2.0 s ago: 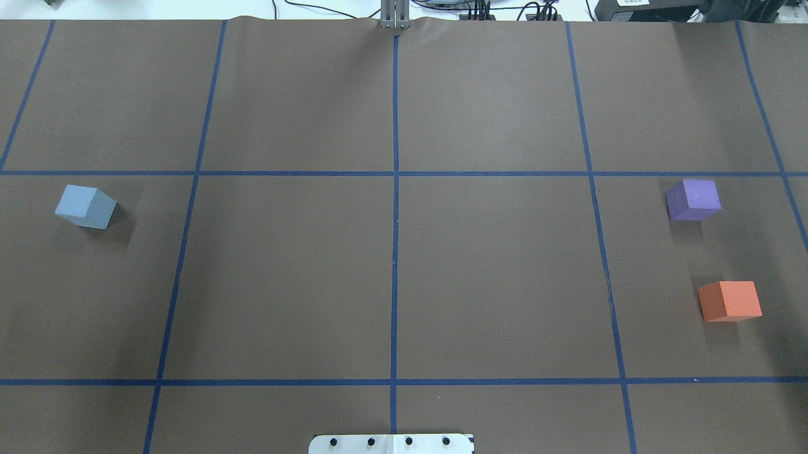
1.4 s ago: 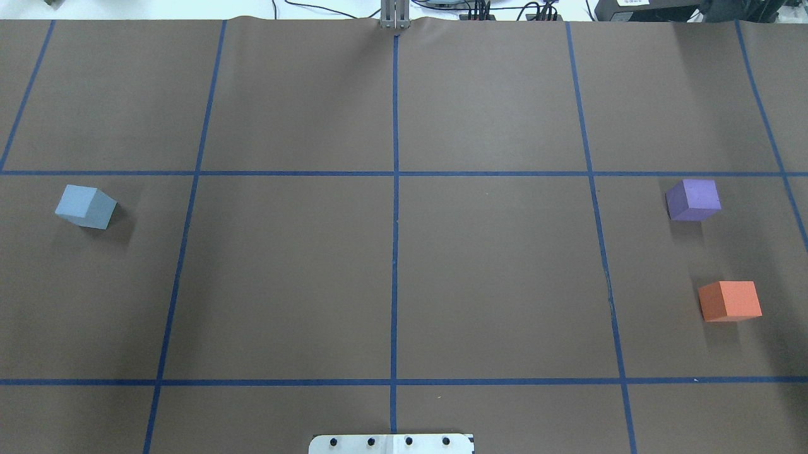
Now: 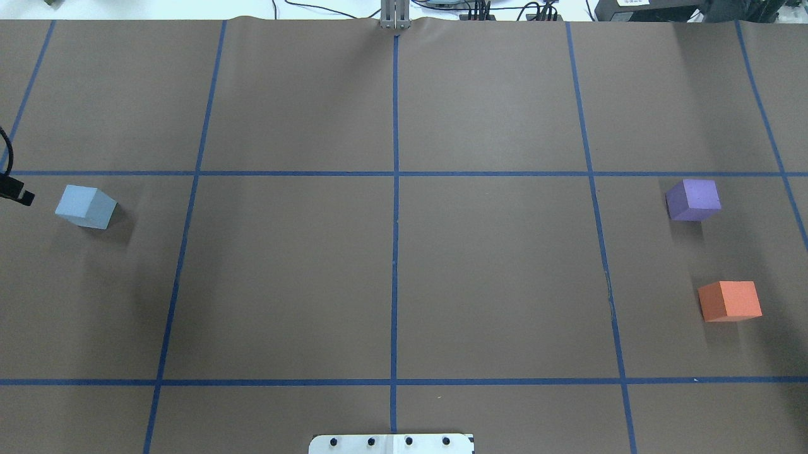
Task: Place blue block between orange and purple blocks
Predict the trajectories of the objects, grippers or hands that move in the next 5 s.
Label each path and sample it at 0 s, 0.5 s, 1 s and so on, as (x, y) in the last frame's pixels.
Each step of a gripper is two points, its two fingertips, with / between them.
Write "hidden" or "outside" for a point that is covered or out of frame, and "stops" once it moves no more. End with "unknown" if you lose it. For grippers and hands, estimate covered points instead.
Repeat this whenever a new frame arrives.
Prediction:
light blue block: (86, 207) (86, 207) (87, 207) (103, 206) (151, 187) (237, 199) (338, 229) (389, 246) stops
robot's left gripper: outside/(31, 200) (42, 201)/(86, 208) (66, 207)/(108, 214) (95, 206)/(122, 212) (133, 191)/(159, 194) (256, 194)/(283, 192) (360, 231)/(387, 227) (378, 255)/(410, 252) (364, 236)/(413, 233) (258, 197)/(314, 202) (75, 140)/(130, 159)
robot's right gripper: outside outside outside outside outside outside outside outside outside (772, 184)/outside (656, 175)/(704, 177)

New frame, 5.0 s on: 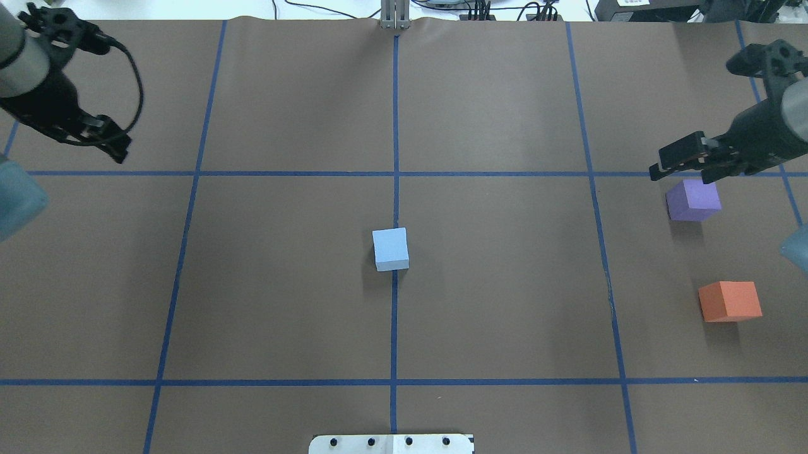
light blue block: (390, 248) (390, 248) (390, 248) (390, 248) (390, 248) (392, 248) (397, 245) (465, 208) (596, 177) (707, 192) (724, 219)
robot's left gripper: (69, 139)/(123, 158) outside outside outside outside outside outside outside outside stops
robot's right gripper: (653, 175)/(701, 178) (538, 198)/(590, 201) (454, 229)/(508, 228) (393, 238)/(444, 235) (371, 243)/(420, 240) (370, 256)/(416, 251) (381, 252)/(410, 249) (440, 211)/(470, 210) (578, 178)/(609, 174) (694, 197)/(725, 194) (708, 225)/(737, 225)

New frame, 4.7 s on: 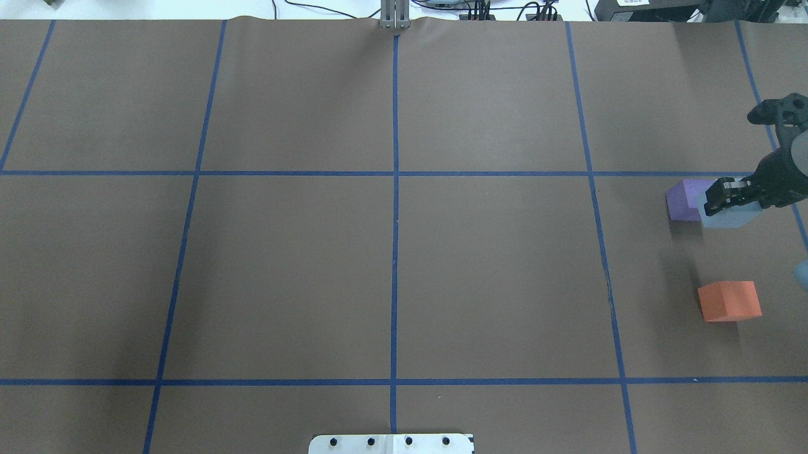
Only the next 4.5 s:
light blue block: (730, 207) (718, 231) (712, 243) (708, 252) stops
robot's right gripper: (707, 211)/(738, 210) (700, 238)/(728, 238) (698, 254)/(727, 253) (690, 253)/(731, 250) (719, 233)/(764, 227) outside outside stops

